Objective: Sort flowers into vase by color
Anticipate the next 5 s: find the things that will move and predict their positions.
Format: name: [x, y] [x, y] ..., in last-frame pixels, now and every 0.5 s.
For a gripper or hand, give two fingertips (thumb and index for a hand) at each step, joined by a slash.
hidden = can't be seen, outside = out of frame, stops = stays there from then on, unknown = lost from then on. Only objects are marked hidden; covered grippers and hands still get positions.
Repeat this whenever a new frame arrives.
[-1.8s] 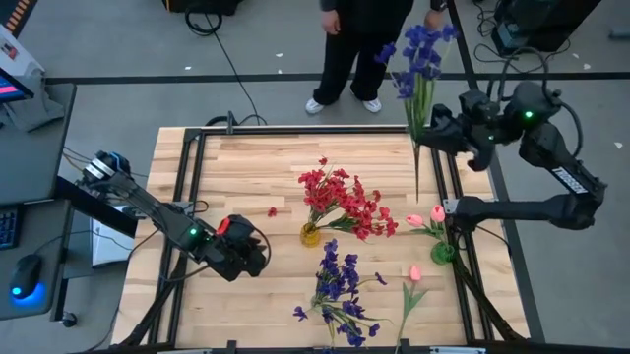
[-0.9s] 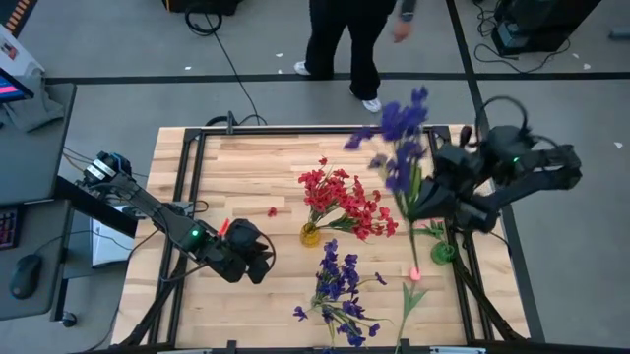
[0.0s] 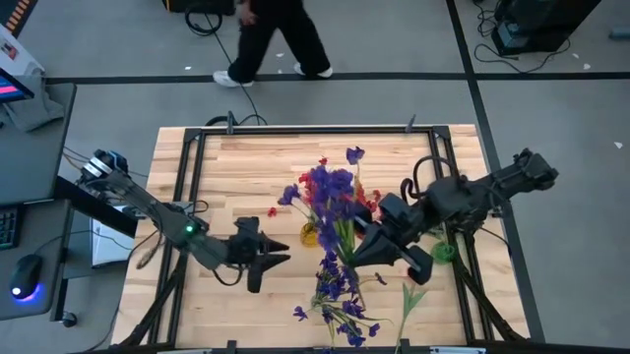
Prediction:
purple iris bunch: [334, 206] [314, 183] [302, 165] [293, 159] [285, 157] [280, 156] [279, 158] [277, 159] [277, 160] [277, 161] [278, 168]
hand on the right: [240, 19]/[245, 26] [139, 12]/[146, 17] [96, 17]/[104, 25] outside outside outside outside outside outside outside outside
robot's left gripper: [290, 249]/[291, 257] [287, 227]/[286, 236] [289, 234]/[287, 241] [294, 224]/[294, 233] [295, 222]/[295, 230] [302, 222]/[303, 230] [303, 220]/[303, 229] [302, 220]/[302, 226] [302, 222]/[302, 223] [302, 223]/[302, 224] [302, 228]/[302, 228]
robot's right gripper: [353, 264]/[353, 263] [325, 232]/[325, 232] [309, 215]/[309, 214] [300, 205]/[300, 204] [298, 199]/[298, 198] [294, 199]/[294, 198] [294, 202]/[294, 201] [294, 203]/[293, 203] [294, 203]/[293, 203] [295, 210]/[293, 205] [314, 204]/[309, 193]

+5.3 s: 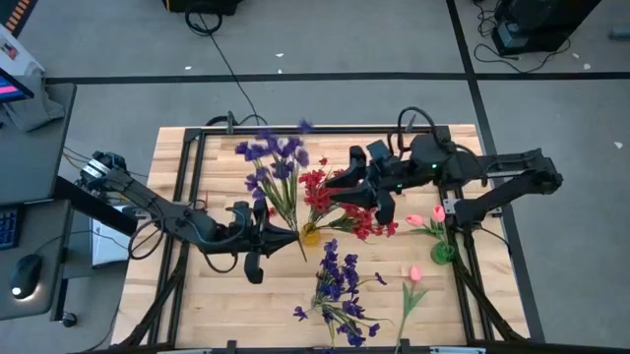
purple iris bunch: [277, 177] [265, 199] [254, 221] [250, 242] [273, 257] [293, 265] [309, 267] [313, 271] [304, 275] [295, 278] [310, 286]
robot's left gripper: [299, 236]/[299, 236] [282, 253]/[282, 253] [271, 272]/[271, 272] [280, 280]/[280, 280] [299, 290]/[299, 290] [310, 292]/[310, 292] [312, 292]/[312, 292] [311, 294]/[311, 294] [312, 292]/[311, 297] [312, 290]/[310, 299] [313, 284]/[309, 304]
robot's right gripper: [330, 196]/[325, 185] [342, 189]/[338, 177] [341, 190]/[337, 179] [339, 181]/[336, 171] stops

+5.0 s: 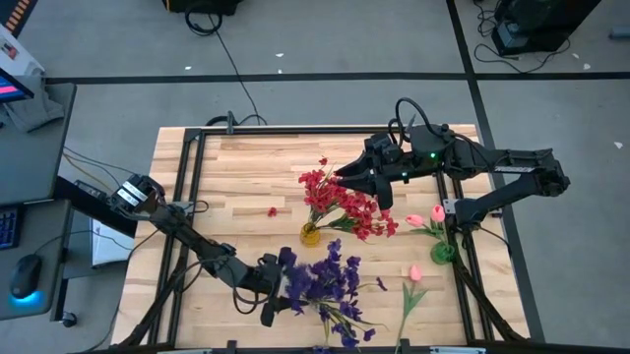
robot's left gripper: [313, 284]/[309, 304] [305, 275]/[299, 302] [286, 261]/[283, 286] [273, 239]/[275, 262] [265, 237]/[270, 258] [259, 235]/[266, 255] stops
robot's right gripper: [339, 183]/[337, 174] [340, 186]/[338, 176] [367, 180]/[365, 170] [416, 212]/[407, 203] [449, 286]/[438, 278] [458, 318]/[453, 308] [456, 336]/[459, 327] [431, 327]/[438, 321] [409, 320]/[417, 315] [402, 320]/[411, 317] [387, 309]/[396, 307]

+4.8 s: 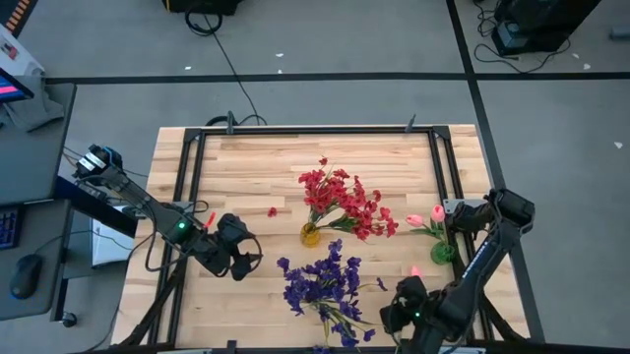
pink tulip: [409, 301] [409, 301] [409, 301] [409, 301] [408, 300] [399, 296] [390, 292] [394, 288] [402, 285] [431, 266] [453, 241]
robot's right gripper: [395, 313]/[405, 311] [392, 310]/[401, 309] [400, 316]/[410, 314] [405, 319]/[416, 318] [398, 325]/[408, 324] [398, 321]/[398, 321] [394, 319]/[395, 319] [393, 301]/[393, 301] [406, 307]/[406, 307] [435, 289]/[435, 289] [461, 253]/[461, 252]

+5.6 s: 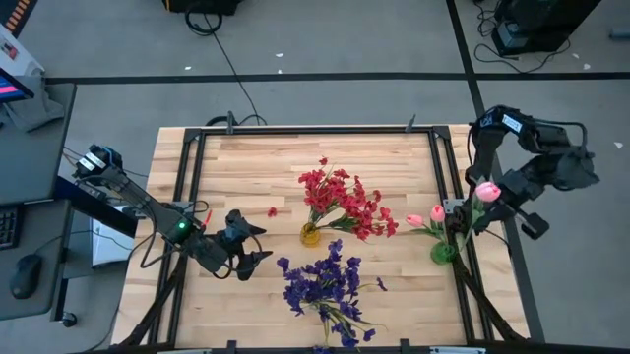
pink tulip: [478, 210] [493, 215] [475, 213] [466, 218] [458, 216] [450, 213] [452, 210] [479, 218] [491, 204] [487, 192] [487, 177]
robot's left gripper: [266, 231]/[273, 252] [267, 232]/[273, 252] [268, 233]/[275, 254] [274, 239]/[281, 260] stops
robot's right gripper: [471, 227]/[471, 227] [486, 246]/[485, 246] [470, 230]/[470, 230] [463, 229]/[463, 229] [448, 223]/[447, 223] [449, 225]/[449, 225] [452, 224]/[452, 224] [472, 227]/[472, 227] [479, 218]/[479, 218] [472, 208]/[472, 208] [475, 192]/[475, 192]

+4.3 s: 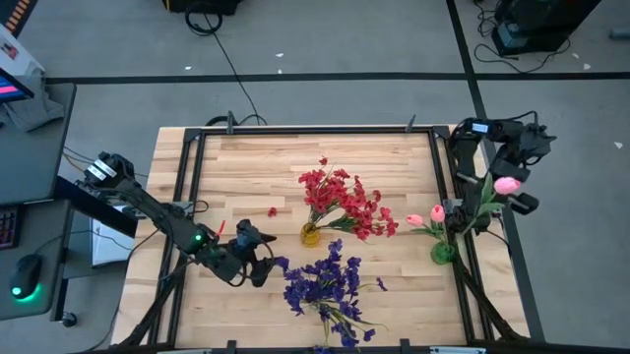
pink tulip: [488, 203] [484, 175] [491, 179] [485, 187] [475, 194] [471, 195] [469, 194] [466, 195] [464, 199] [465, 201] [470, 203]
robot's right gripper: [479, 218]/[478, 218] [471, 193]/[470, 193] [481, 199]/[481, 198] [479, 209]/[479, 209] [471, 214]/[471, 214] [466, 213]/[466, 212] [463, 213]/[463, 212] [460, 220]/[460, 220] [459, 217]/[459, 216] [458, 222]/[458, 221] [465, 216]/[465, 216]

